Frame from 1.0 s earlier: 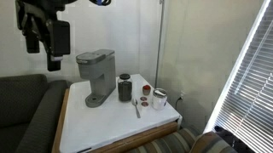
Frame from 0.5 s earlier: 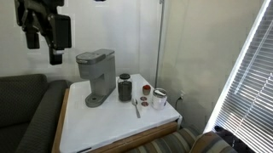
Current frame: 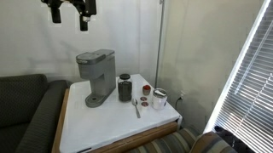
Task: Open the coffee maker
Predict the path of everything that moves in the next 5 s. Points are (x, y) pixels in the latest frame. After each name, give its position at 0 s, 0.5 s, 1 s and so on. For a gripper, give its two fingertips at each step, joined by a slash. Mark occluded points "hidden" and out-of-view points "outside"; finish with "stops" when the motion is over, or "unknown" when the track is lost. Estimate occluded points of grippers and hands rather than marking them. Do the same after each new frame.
gripper: (84, 31)/(59, 24) (93, 30)/(70, 24) (103, 24)/(82, 21) (103, 33)/(85, 30) (97, 39)/(87, 37) (92, 42)/(91, 42) (90, 42)/(90, 42) (88, 47)/(88, 47) (91, 55)/(90, 55) stops

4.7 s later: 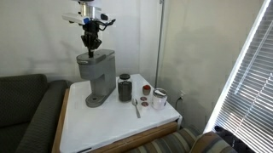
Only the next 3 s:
gripper: (91, 56)/(91, 56) (92, 56)/(92, 56) (92, 55)/(92, 55) (96, 53)/(96, 53) (100, 47)/(99, 47) (98, 41)/(98, 41) (95, 44)/(91, 43)

